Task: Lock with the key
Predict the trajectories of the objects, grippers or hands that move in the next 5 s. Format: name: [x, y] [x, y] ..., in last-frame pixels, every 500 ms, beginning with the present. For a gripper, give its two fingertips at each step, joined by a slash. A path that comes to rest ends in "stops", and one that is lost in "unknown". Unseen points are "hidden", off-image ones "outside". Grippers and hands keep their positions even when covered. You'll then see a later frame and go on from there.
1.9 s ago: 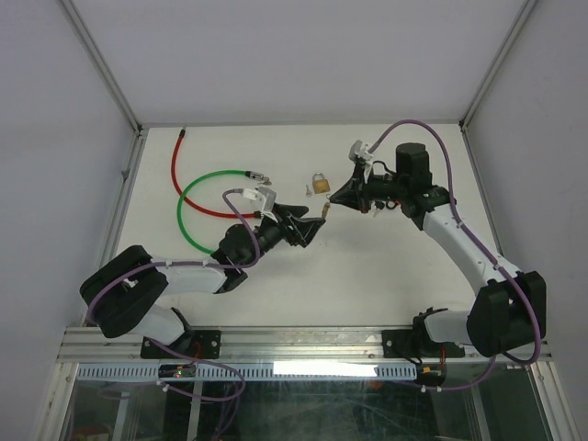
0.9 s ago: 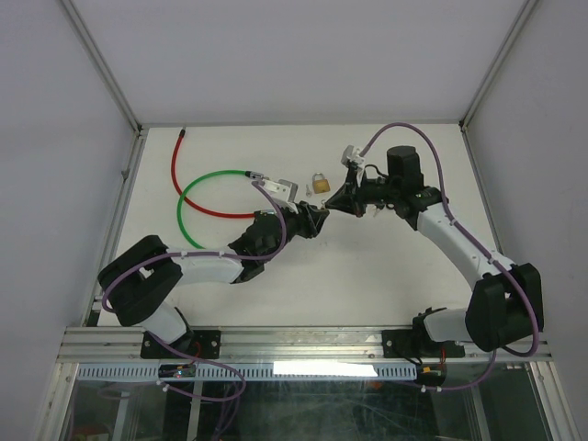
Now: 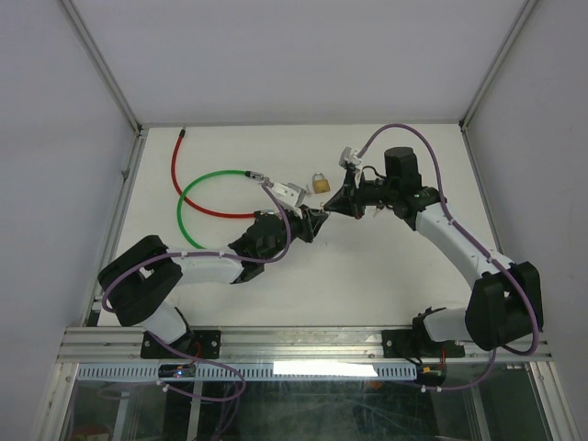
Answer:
small long-shackle brass padlock: [322, 209] [321, 211] [321, 214] [319, 217] [317, 219] [311, 220] [305, 217] [306, 214] [305, 209] [306, 209] [308, 204]
silver keys on ring: hidden hidden hidden hidden [312, 216] [300, 212] [289, 209] [291, 208] [288, 203] [289, 202] [290, 198]
robot's left gripper: [322, 212]/[326, 214] [320, 213]/[329, 218] [316, 216]/[324, 220] [318, 219]/[321, 220] [318, 223]/[320, 225] [303, 220]/[304, 221] [302, 222]/[303, 221] [306, 211]/[306, 209] [304, 211]/[305, 209] [304, 212]/[305, 210] [304, 216]/[306, 206]
robot's right gripper: [324, 207]/[324, 207] [323, 208]/[323, 208] [322, 210]/[322, 209] [320, 212]/[320, 211] [320, 215]/[320, 213] [322, 225]/[324, 210] [327, 240]/[327, 214] [317, 233]/[318, 211] [316, 226]/[318, 215] [318, 217]/[318, 216] [321, 210]/[322, 210]

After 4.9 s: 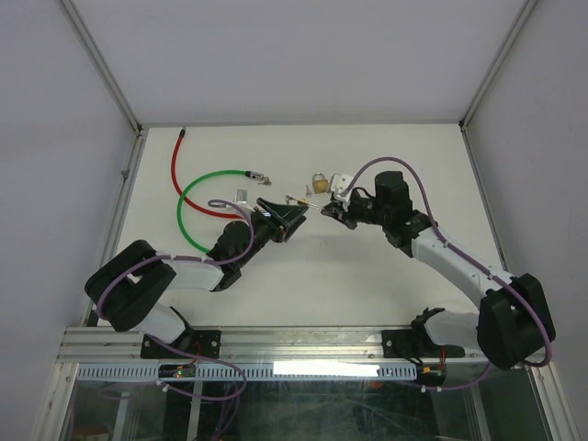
small long-shackle brass padlock: [308, 204] [310, 204] [311, 210] [311, 215] [311, 215] [311, 216] [311, 219] [309, 222] [308, 225] stops
silver keys on ring: [289, 198] [292, 198] [293, 206] [293, 213] [292, 212] [292, 213] [290, 219] [290, 221] [289, 223] [288, 224] hidden
robot's left gripper: [304, 216]/[306, 206] [296, 219]/[303, 210] [290, 220]/[301, 231] [278, 219]/[291, 239] [277, 222]/[292, 243] [276, 220]/[287, 240] [279, 211]/[286, 231] [290, 212]/[293, 228] [292, 214]/[294, 226] [297, 216]/[300, 227] [300, 219]/[301, 230]
robot's right gripper: [321, 211]/[321, 210] [323, 211]/[324, 211] [325, 215]/[325, 215] [326, 221]/[326, 221] [325, 220]/[325, 220] [325, 222]/[325, 222] [325, 226]/[325, 225] [325, 227]/[325, 227] [322, 231]/[322, 231] stops

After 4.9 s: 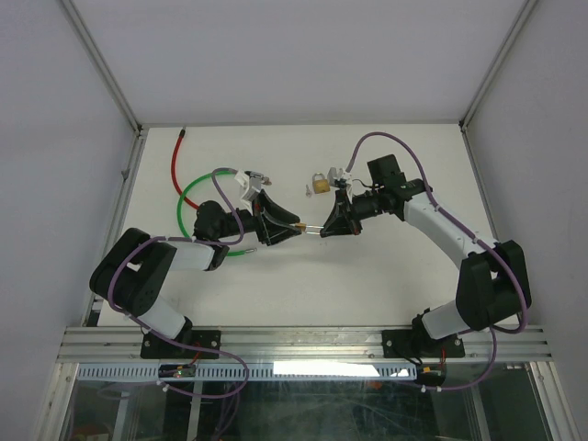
robot's left gripper: [299, 219]/[301, 230] [301, 223]/[301, 228] [301, 225]/[301, 231] [303, 229]/[303, 231] [305, 229]/[305, 231] [310, 228]/[310, 230] [313, 230]/[313, 232] [307, 232]/[310, 242] [291, 223]/[300, 243] [277, 222]/[288, 236] [276, 216]/[285, 228]

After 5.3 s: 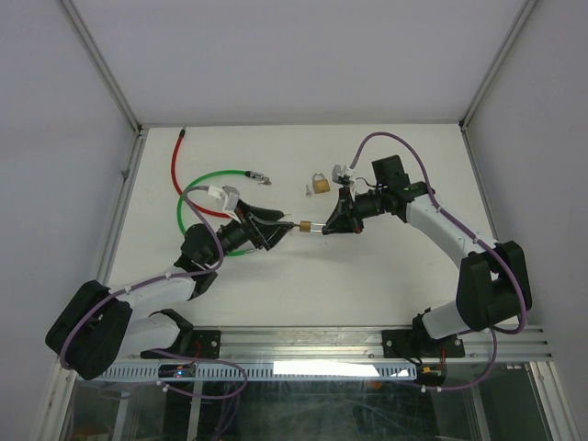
small long-shackle brass padlock: [310, 227] [310, 227] [310, 227] [310, 227] [310, 226] [310, 225] [319, 217] [337, 207] [383, 215] [399, 229] [401, 236]
silver keys on ring: [291, 226] [291, 226] [291, 226] [292, 227] [282, 227] [278, 228] [288, 231] [308, 239] [352, 247] [381, 247] [390, 248]
robot's left gripper: [282, 212]/[292, 222] [287, 217]/[295, 224] [288, 219]/[295, 224] [293, 222]/[293, 223] [279, 221]/[280, 222] [274, 224]/[275, 224] [280, 225]/[280, 225] [305, 234]/[305, 234] [353, 246]/[353, 247] [383, 243]/[384, 243] [393, 243]/[394, 243]
robot's right gripper: [323, 231]/[323, 230] [323, 231]/[323, 230] [323, 231]/[323, 230] [323, 230]/[323, 230] [322, 230]/[322, 230] [323, 229]/[323, 229] [326, 228]/[326, 227] [351, 209]/[351, 209] [403, 221]/[403, 221] [411, 237]/[411, 237] [412, 242]/[412, 242]

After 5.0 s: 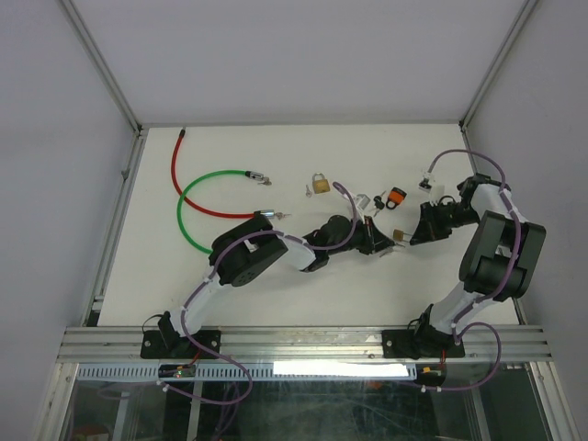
robot's left gripper: [393, 243]/[394, 243] [393, 243]/[395, 244] [386, 245]/[393, 248] [364, 235]/[374, 243] [334, 237]/[350, 256] [312, 235]/[332, 256] [296, 237]/[313, 252] [278, 235]/[297, 244] [247, 226]/[272, 221] [215, 215]/[238, 201] [194, 223]/[211, 203]
robot's right gripper: [412, 242]/[412, 242] [411, 247]/[412, 247] [411, 250]/[417, 249] [417, 244]/[427, 242] [414, 222]/[425, 215] [367, 213]/[372, 200] [366, 227]/[372, 212] stops

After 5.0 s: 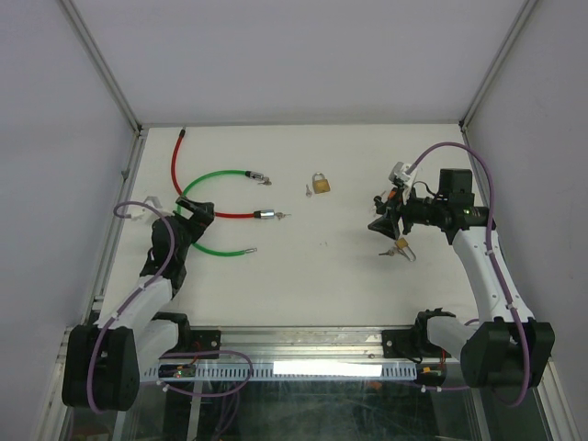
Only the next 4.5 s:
robot's left gripper: [193, 224]/[210, 204] [184, 237]/[200, 213] [182, 240]/[197, 216] [177, 246]/[193, 220] [176, 245]/[193, 220] [176, 240]/[192, 219] [178, 238]/[189, 224] [182, 233]/[186, 230] [185, 232]/[187, 230] [186, 221]/[188, 219]

